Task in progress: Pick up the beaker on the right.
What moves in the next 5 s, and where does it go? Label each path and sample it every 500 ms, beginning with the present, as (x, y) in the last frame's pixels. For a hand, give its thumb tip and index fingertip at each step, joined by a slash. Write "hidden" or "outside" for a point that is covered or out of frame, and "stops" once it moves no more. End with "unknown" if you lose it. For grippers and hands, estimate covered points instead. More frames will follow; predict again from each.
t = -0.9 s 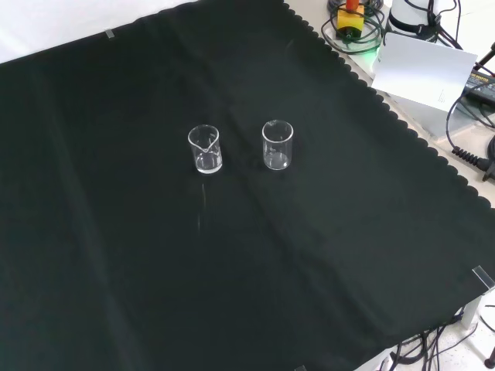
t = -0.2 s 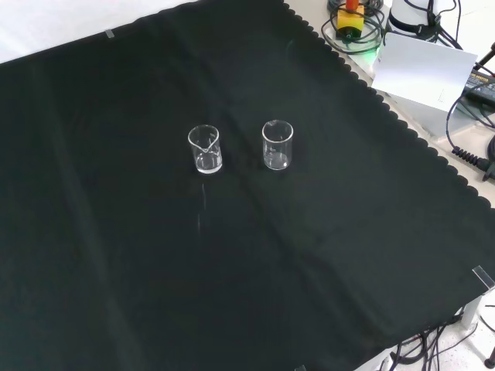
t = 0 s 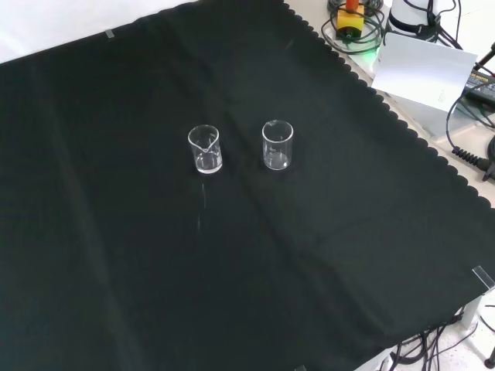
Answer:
five-fingered robot hand: outside outside outside (239, 45)/(183, 34) (233, 72)/(175, 66) (224, 94)/(169, 91) (219, 111)/(166, 111) (221, 121)/(168, 123) (222, 131)/(170, 135) (225, 142)/(172, 146) (226, 149)/(174, 153)

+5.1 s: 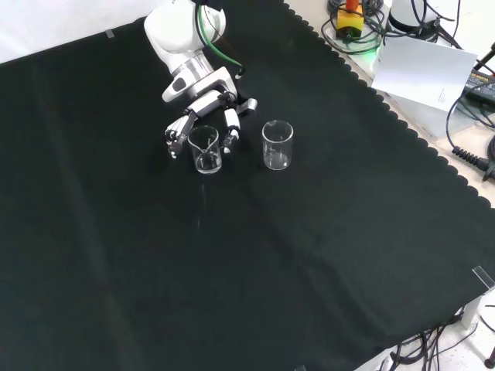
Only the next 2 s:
clear glass beaker: (206, 149) (204, 149) (203, 149) (201, 132) (198, 114)
five-fingered robot hand: (227, 151)/(175, 155) (223, 151)/(183, 154) (222, 155)/(185, 157) (221, 138)/(182, 138) (221, 122)/(179, 120)

